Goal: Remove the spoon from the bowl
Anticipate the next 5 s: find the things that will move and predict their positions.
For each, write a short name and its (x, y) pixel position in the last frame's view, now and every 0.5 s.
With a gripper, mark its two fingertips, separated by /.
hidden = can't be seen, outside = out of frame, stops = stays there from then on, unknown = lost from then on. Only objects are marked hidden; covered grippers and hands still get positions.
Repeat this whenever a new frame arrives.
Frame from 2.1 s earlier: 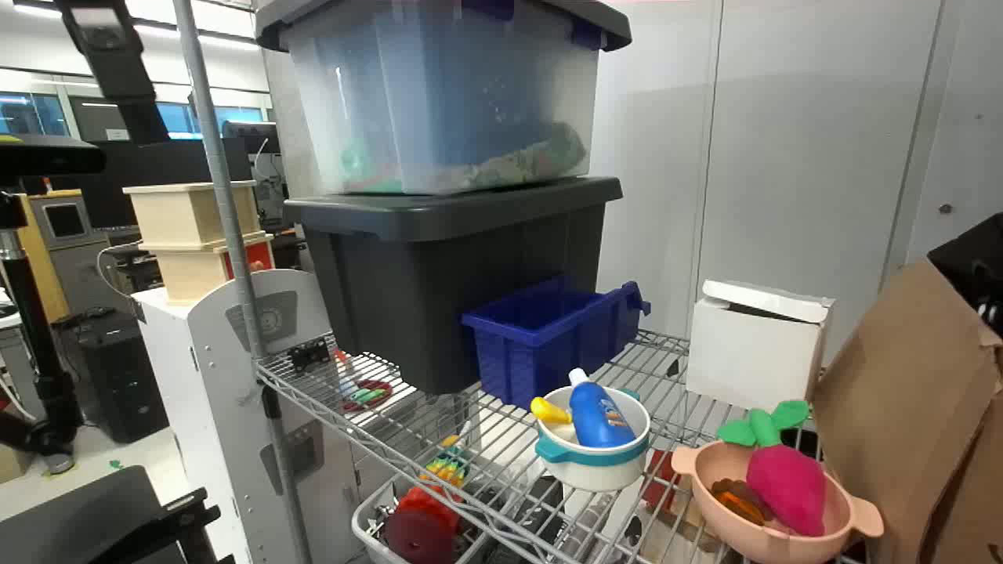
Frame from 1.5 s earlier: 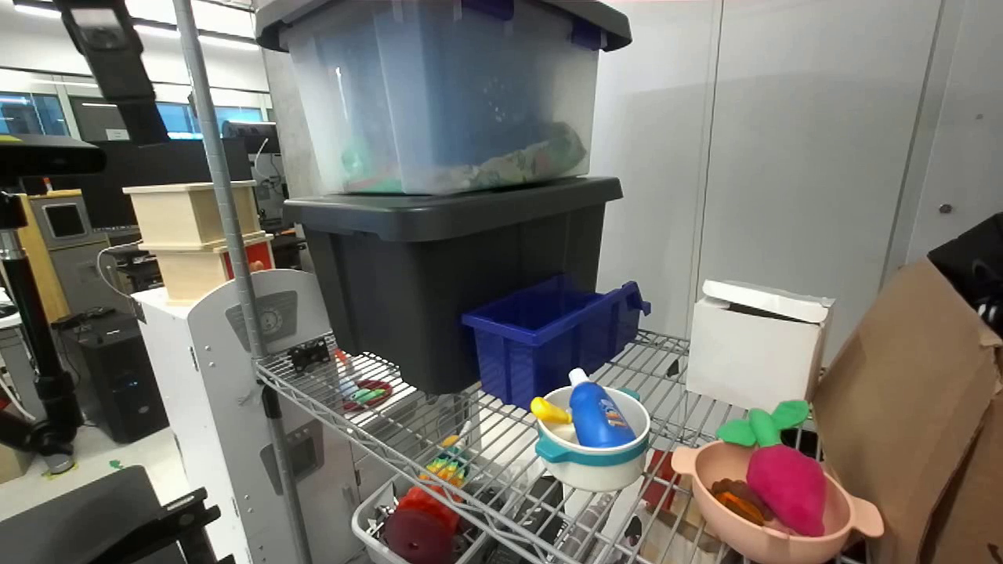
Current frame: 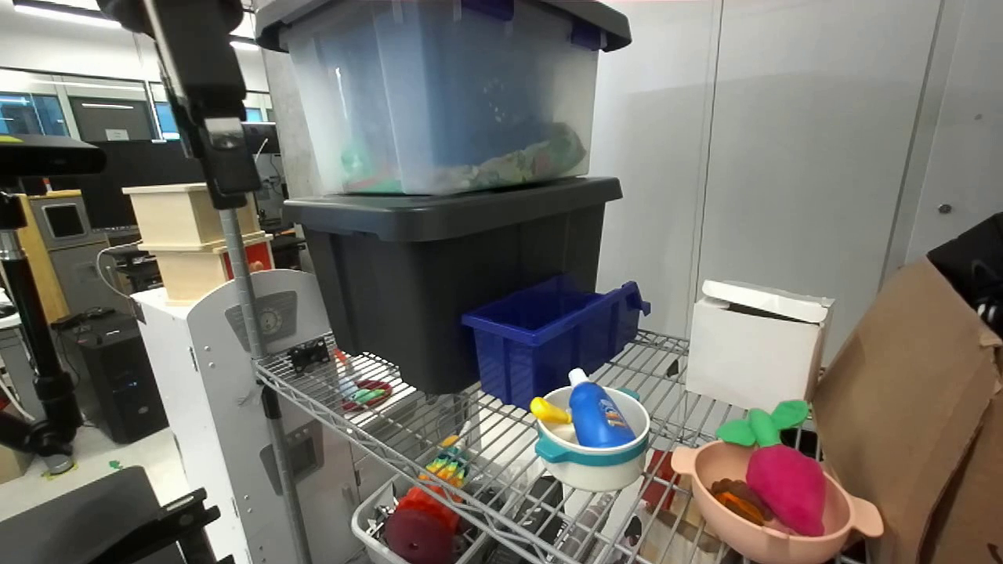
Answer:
gripper: (244, 191)/(234, 206) (363, 219)/(335, 227) (403, 231)/(356, 232) (404, 274)/(339, 265) (406, 277)/(341, 267) (451, 362)/(383, 338) (555, 418)/(476, 385) (661, 436)/(567, 399) (794, 468)/(669, 420) (833, 532)/(701, 468) outside/(724, 508)

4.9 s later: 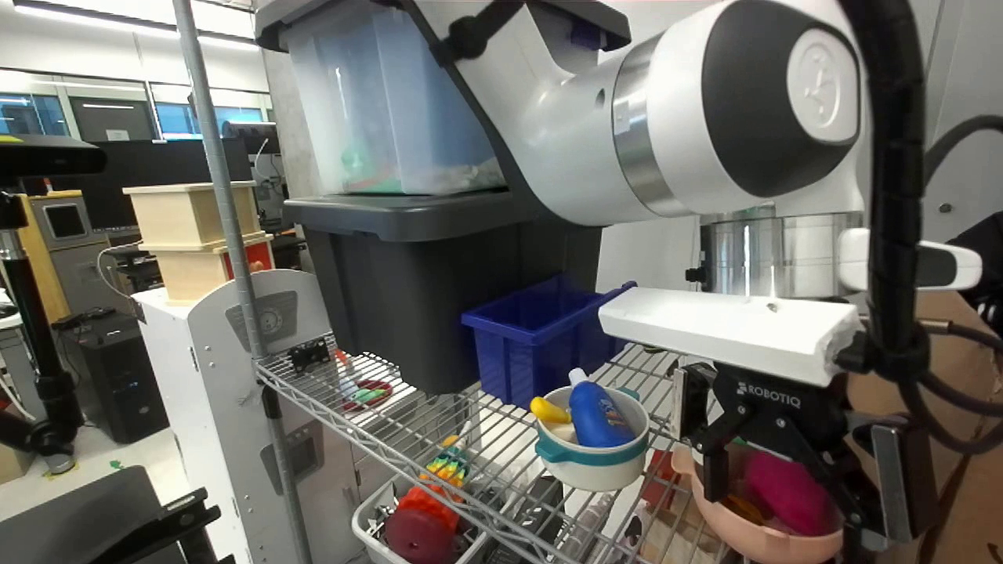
pink plastic spoon: (807, 511) (807, 511) hidden hidden hidden (788, 503) stops
pink two-handled bowl: (774, 501) (772, 499) (759, 489) stops
magenta plush radish with green leaves: (777, 468) (773, 469) (751, 456) (745, 453) stops
gripper: outside/(721, 500) outside/(728, 523) outside/(756, 550) (778, 561)/(777, 560) (782, 544)/(779, 543) (821, 545)/(751, 508) (858, 531)/(732, 472) (858, 532)/(732, 473) (853, 530)/(732, 473) (821, 427)/(715, 398) (817, 414)/(709, 389)

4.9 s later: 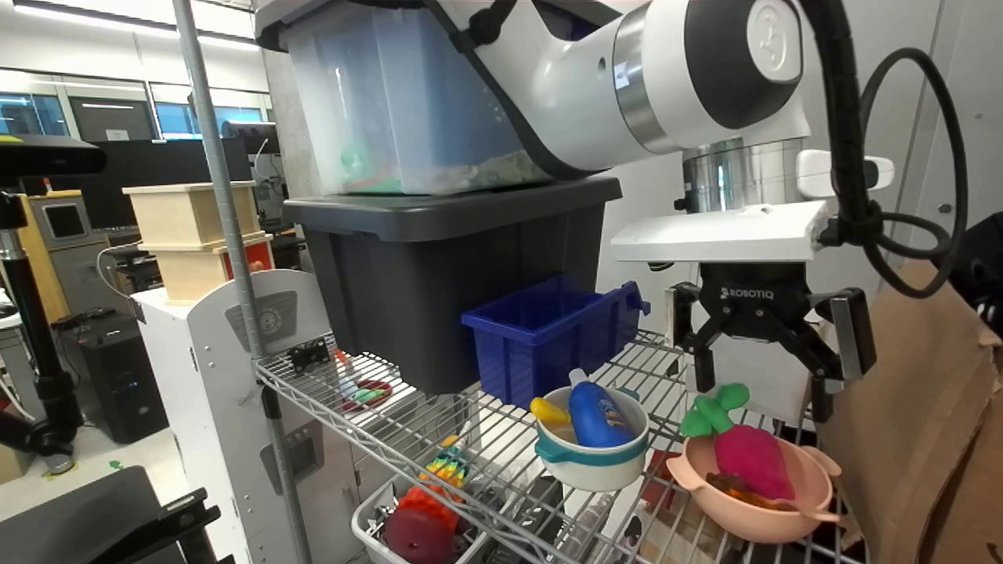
gripper: (820, 417)/(712, 391) (800, 399)/(687, 380) (816, 403)/(688, 382) (807, 408)/(679, 385) (807, 408)/(679, 385) (807, 413)/(679, 389) (845, 430)/(711, 403) (851, 446)/(718, 418) (859, 485)/(721, 452) (860, 514)/(721, 476) (854, 530)/(717, 491)

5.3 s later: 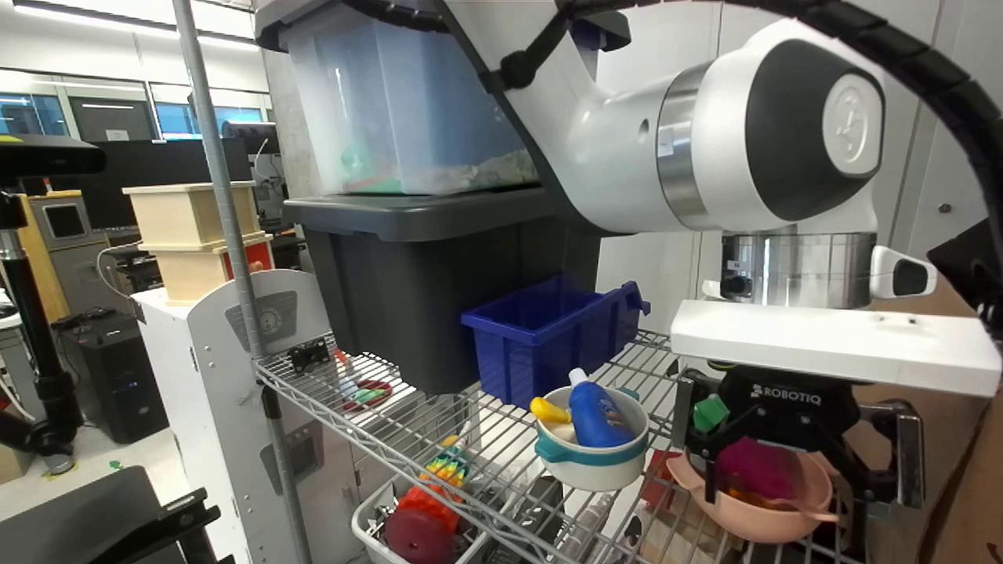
pink plastic spoon: (791, 504) (784, 506) (777, 499) (779, 484) (788, 462) (797, 433) (799, 420) (796, 400) (770, 368) (717, 329) (634, 304)
magenta plush radish with green leaves: (743, 450) (749, 448) (748, 446) (743, 436) (735, 421) (728, 411) (733, 419) (740, 434) stops
gripper: (851, 539)/(717, 500) (819, 541)/(746, 519) (797, 530)/(771, 522) (801, 520)/(775, 513) (816, 488)/(789, 482) (826, 454)/(798, 449) (826, 444)/(798, 439) (827, 426)/(799, 422) (791, 390)/(764, 387) (736, 345)/(712, 344) (642, 300)/(622, 301)

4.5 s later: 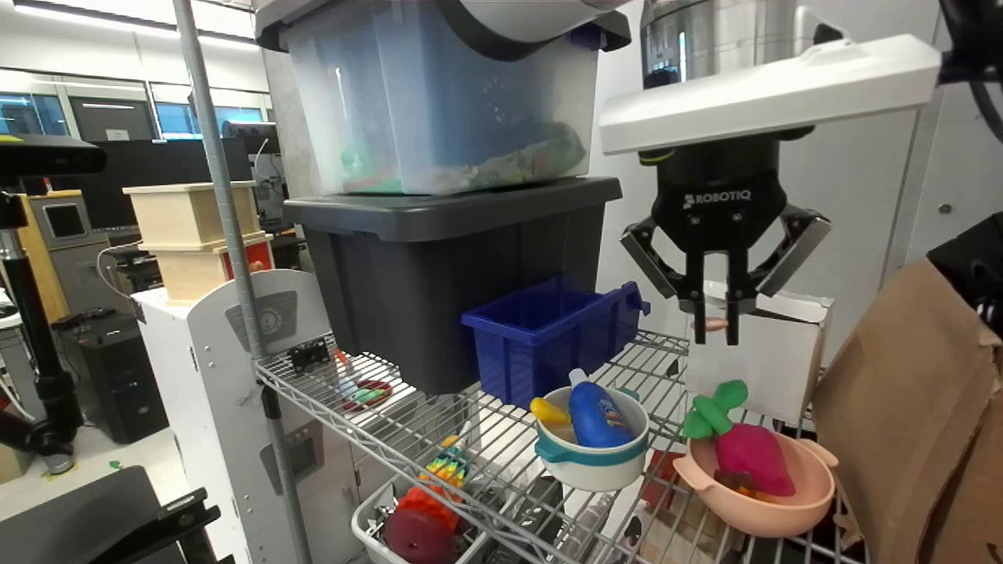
pink plastic spoon: (713, 326) (628, 302) (551, 283) (525, 291) (524, 310) (527, 315) (534, 310) (536, 309) hidden hidden hidden
gripper: (731, 341)/(707, 341) (635, 299)/(616, 300) (556, 289)/(541, 290) (535, 299)/(520, 300) (533, 319)/(518, 319) (534, 326)/(520, 326) (545, 318)/(531, 318) (548, 316)/(527, 317) (569, 304)/(509, 306) (589, 301)/(512, 302) (598, 319)/(501, 318)

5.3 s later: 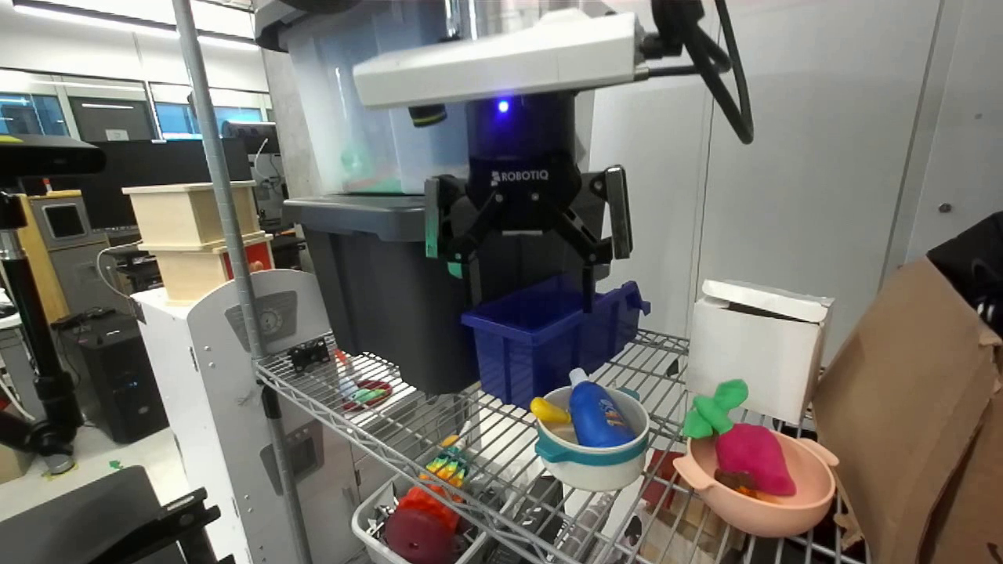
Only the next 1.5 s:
gripper: (586, 310)/(480, 306) (564, 310)/(461, 296) (543, 340)/(456, 318) (530, 340)/(445, 318)

